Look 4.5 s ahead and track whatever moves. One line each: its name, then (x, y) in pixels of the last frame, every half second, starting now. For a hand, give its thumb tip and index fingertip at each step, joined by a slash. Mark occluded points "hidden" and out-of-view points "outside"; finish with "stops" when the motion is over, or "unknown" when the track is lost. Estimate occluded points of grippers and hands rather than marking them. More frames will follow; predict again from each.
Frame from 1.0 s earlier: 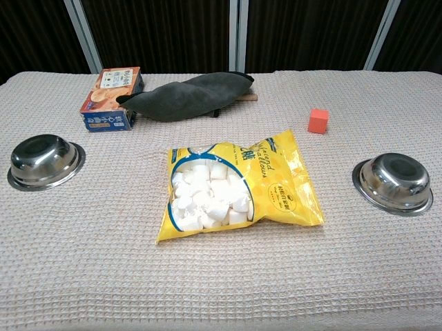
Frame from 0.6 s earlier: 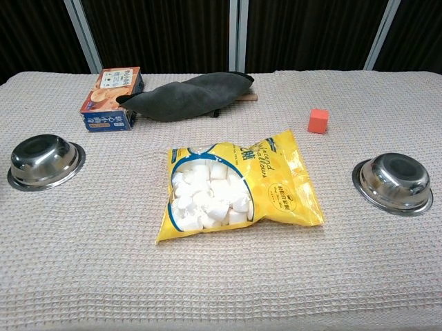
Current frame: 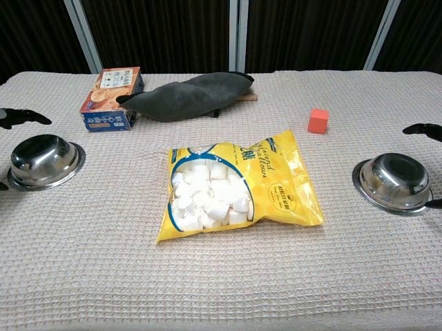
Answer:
stainless steel bowl: (46, 162) (46, 162) (45, 164) (62, 124) (91, 32) (148, 18) (149, 9) (148, 10) (92, 54) (38, 134)
stainless steel bowl: (394, 183) (394, 183) (393, 181) (391, 146) (352, 60) (242, 23) (230, 7) (194, 17) (280, 50) (388, 150)
left robot hand: (8, 188)/(50, 123) (23, 188)/(65, 132) (28, 185)/(66, 135) (50, 146)/(73, 94) (92, 60)/(92, 0) (154, 24)/(145, 0) (150, 10)/(144, 0) (151, 9)/(144, 0) (88, 78)/(89, 21) (21, 156)/(49, 103)
right robot hand: (425, 204)/(404, 131) (394, 208)/(369, 143) (393, 203)/(373, 148) (387, 170)/(378, 113) (343, 82)/(355, 25) (232, 15)/(246, 4) (226, 0)/(236, 0) (181, 0)/(200, 0) (274, 68)/(286, 13) (387, 175)/(385, 110)

